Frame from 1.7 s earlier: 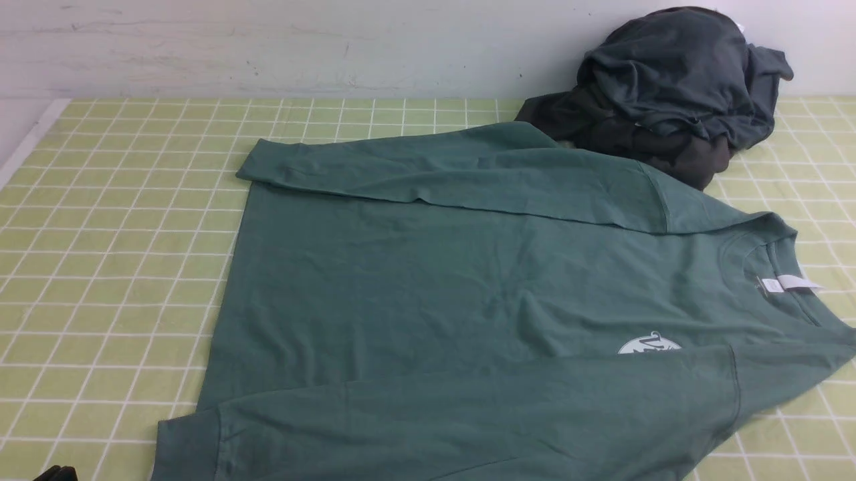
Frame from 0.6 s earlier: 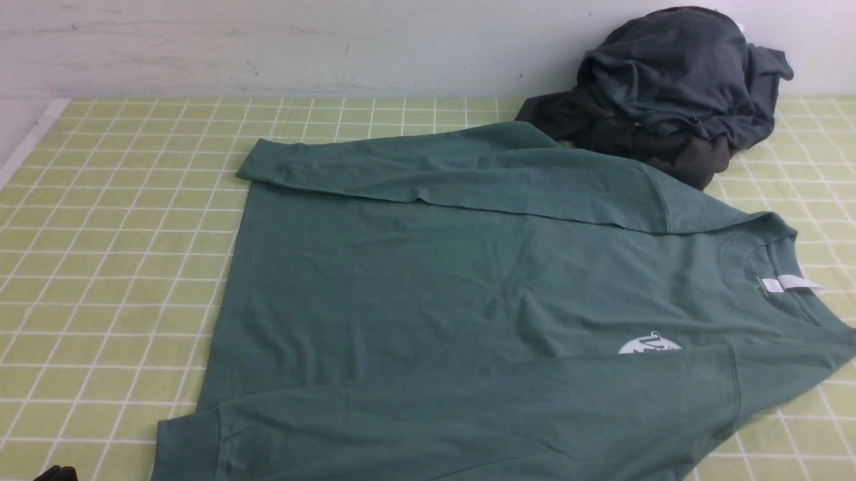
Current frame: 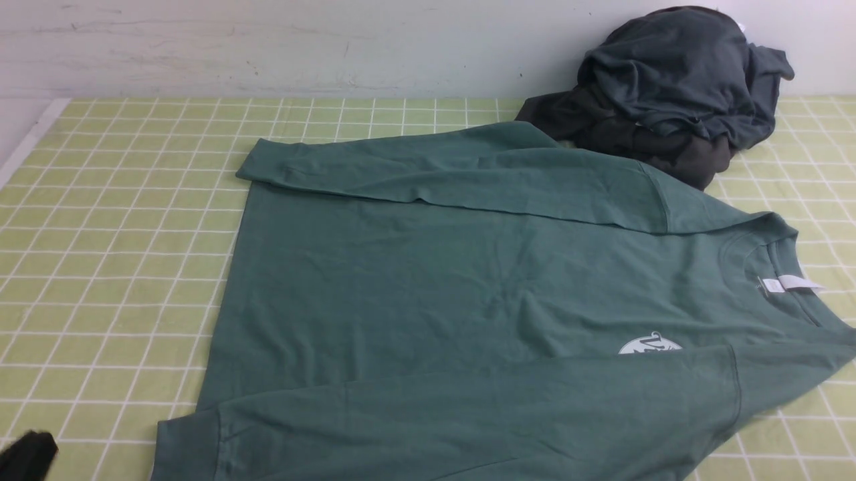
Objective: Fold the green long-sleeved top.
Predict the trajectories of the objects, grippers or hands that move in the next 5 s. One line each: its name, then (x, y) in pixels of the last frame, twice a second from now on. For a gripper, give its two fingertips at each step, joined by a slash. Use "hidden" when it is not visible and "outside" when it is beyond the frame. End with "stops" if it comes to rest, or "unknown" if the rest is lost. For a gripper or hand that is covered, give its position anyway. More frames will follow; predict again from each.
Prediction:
robot's left gripper: (51, 453)/(51, 453) outside outside (119, 352)/(119, 352) (153, 430)/(175, 429) (176, 412)/(179, 412) (242, 153)/(242, 153) (250, 201)/(256, 202) (247, 156)/(278, 158) (251, 170)/(264, 168) (238, 126)/(240, 126)
robot's right gripper: outside outside outside (796, 463)/(796, 463) (726, 431)/(726, 431) (719, 428)/(719, 428) (718, 428)/(718, 428) (719, 428)/(719, 428) (718, 419)/(718, 419) (724, 409)/(724, 409) (724, 409)/(724, 409)

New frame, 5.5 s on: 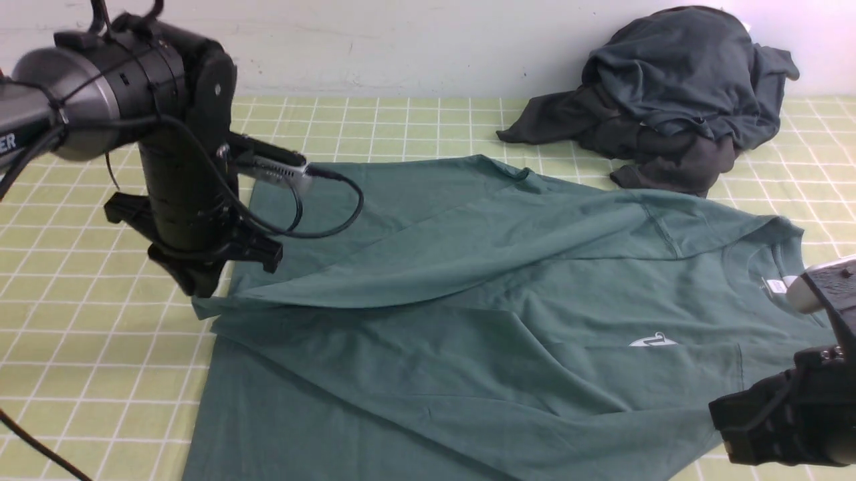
green long-sleeved top: (492, 326) (492, 326) (492, 326) (493, 325) (498, 320) (497, 313) (493, 282) (489, 251) (487, 233) stops
robot's left gripper: (201, 282)/(208, 285) (186, 348)/(222, 375) outside outside (212, 449)/(212, 449) (212, 448)/(213, 449) (164, 286)/(165, 286) (237, 118)/(237, 118) (243, 135)/(277, 144) outside (165, 141)/(165, 141)
robot's right gripper: (723, 415)/(723, 415) (716, 432)/(716, 432) (688, 442)/(688, 442) (676, 445)/(676, 445) (737, 445)/(744, 415) (713, 437)/(711, 420) (709, 321)/(709, 320) (637, 165)/(637, 165) (642, 154)/(662, 143) (820, 253)/outside (777, 268)/(829, 284)

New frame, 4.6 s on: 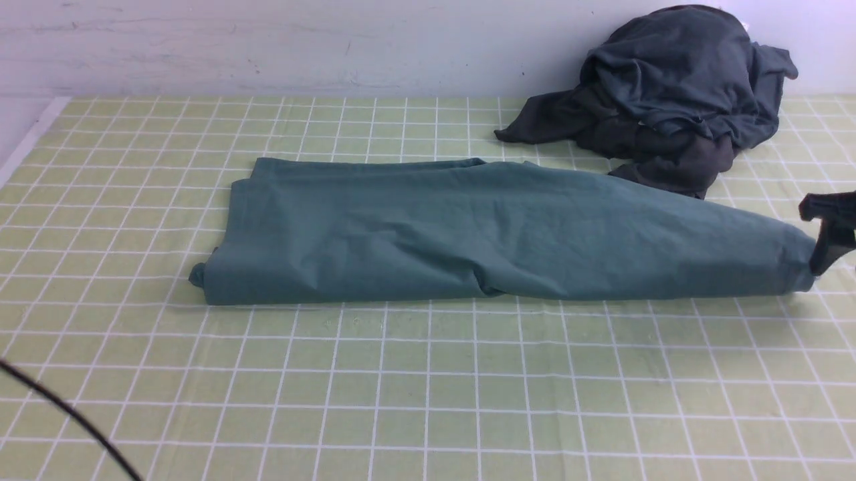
green long-sleeved top: (487, 234) (493, 231) (499, 228) (506, 224) (484, 232) (462, 239) (453, 242) stops
robot's left gripper: outside (145, 180)/(145, 180) outside outside stops
robot's right gripper: (817, 273)/outside (765, 280)/(815, 296) (821, 241)/(824, 241) (614, 55)/(617, 55) (343, 207)/(352, 205) (345, 199)/(365, 194) (285, 178)/(285, 178) (391, 3)/(391, 3) (586, 382)/(586, 382) (687, 457)/(687, 457) outside

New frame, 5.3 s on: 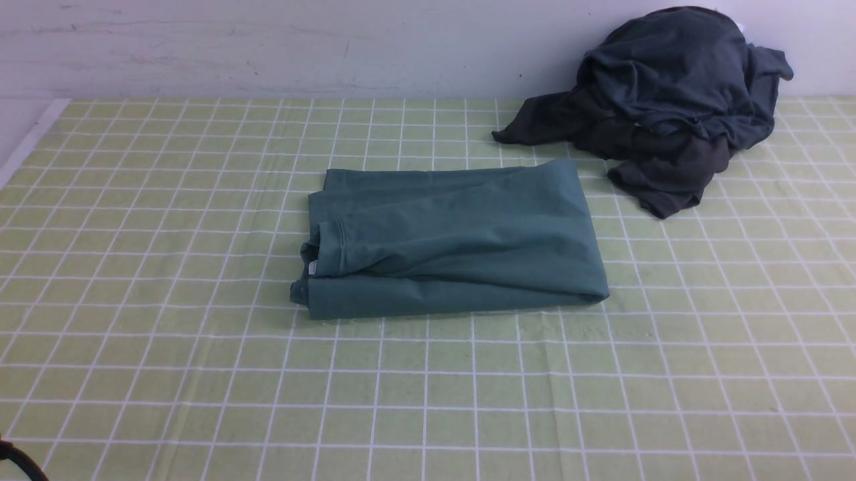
robot's left gripper: outside outside outside outside outside (31, 456)/(31, 456) (43, 480)/(43, 480) stops

